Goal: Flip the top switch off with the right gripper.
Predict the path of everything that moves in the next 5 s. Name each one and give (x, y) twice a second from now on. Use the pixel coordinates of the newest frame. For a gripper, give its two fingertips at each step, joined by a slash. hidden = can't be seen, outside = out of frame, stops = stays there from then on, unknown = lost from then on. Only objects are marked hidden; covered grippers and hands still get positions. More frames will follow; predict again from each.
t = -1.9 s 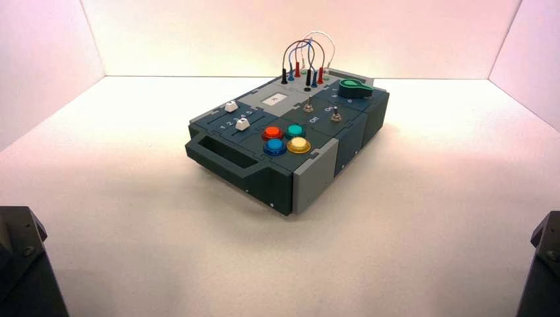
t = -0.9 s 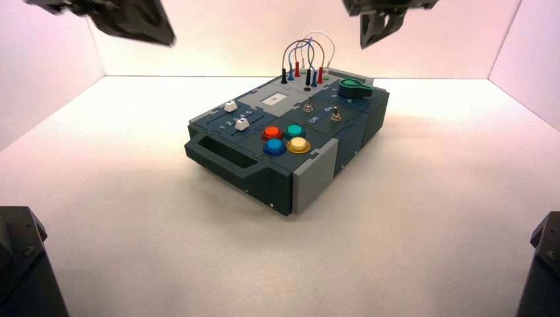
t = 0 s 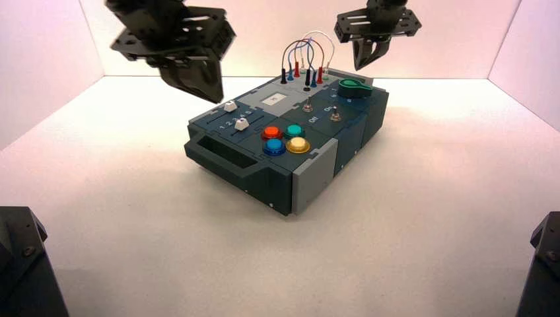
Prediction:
metal toggle switch: (308, 106) (308, 106) (308, 106) (308, 106) (307, 106) (307, 107) (307, 108) (305, 107) (300, 107) (293, 108) (288, 112)
robot's left gripper: (215, 100)/(215, 100) (219, 109)/(219, 109) (212, 123)/(212, 123) (220, 151)/(220, 152) (222, 158)/(222, 158) (213, 155)/(214, 156) (207, 149)/(207, 149) (207, 148)/(207, 148) (193, 135)/(194, 135) (190, 125)/(191, 125) (186, 117)/(187, 117)
robot's right gripper: (357, 60)/(358, 59) (350, 68)/(350, 68) (348, 74)/(349, 74) (351, 75)/(351, 75) (356, 77)/(357, 77) (361, 81)/(361, 81) (362, 85)/(363, 85) (360, 92)/(360, 92) (361, 98)/(361, 98) (368, 109)/(368, 109) (374, 126)/(374, 126)

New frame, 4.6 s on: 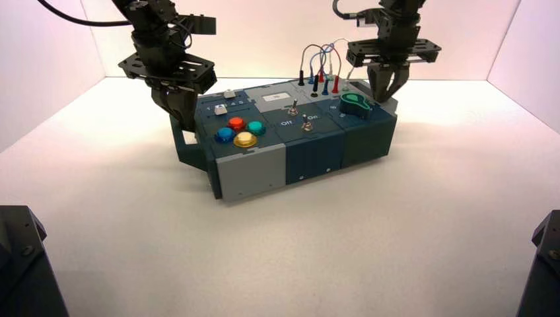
control box with buttons and handles: (283, 134) (282, 135) (279, 135) (252, 139) (246, 140) stops
metal toggle switch: (292, 109) (287, 112) (283, 113) (255, 116) (250, 116) stops
robot's left gripper: (190, 123)/(191, 123) (186, 117)/(187, 117) (187, 107)/(187, 107) (198, 75)/(199, 75) (199, 61)/(199, 61) (189, 48)/(190, 49) (173, 65)/(173, 65) (163, 91)/(164, 91) (141, 112)/(142, 112) (123, 123)/(124, 123) (131, 124)/(131, 124)
robot's right gripper: (370, 112)/(370, 112) (374, 126)/(374, 126) (369, 119)/(369, 119) (344, 117)/(345, 117) (350, 103)/(350, 103) (350, 79)/(351, 79) (349, 75)/(350, 75) (332, 84)/(333, 83) (322, 86)/(323, 86) (294, 75)/(295, 75) (283, 72)/(285, 72)

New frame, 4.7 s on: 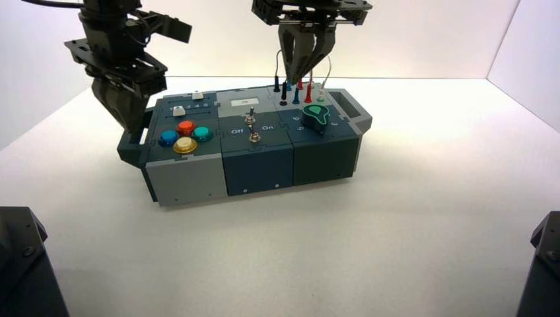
robot's left gripper: (129, 128)/(129, 129) (131, 122)/(131, 123) (134, 129)/(134, 129) (137, 133)/(137, 133) (140, 132)/(141, 133) stops
robot's right gripper: (289, 76)/(290, 76) (279, 69)/(280, 69) (250, 76)/(251, 76) (253, 83)/(255, 83) (254, 103)/(255, 103) (251, 102)/(252, 102) (259, 107)/(260, 107) (260, 103)/(261, 103) (252, 100)/(253, 100) (251, 102)/(252, 102) (249, 105)/(250, 105)

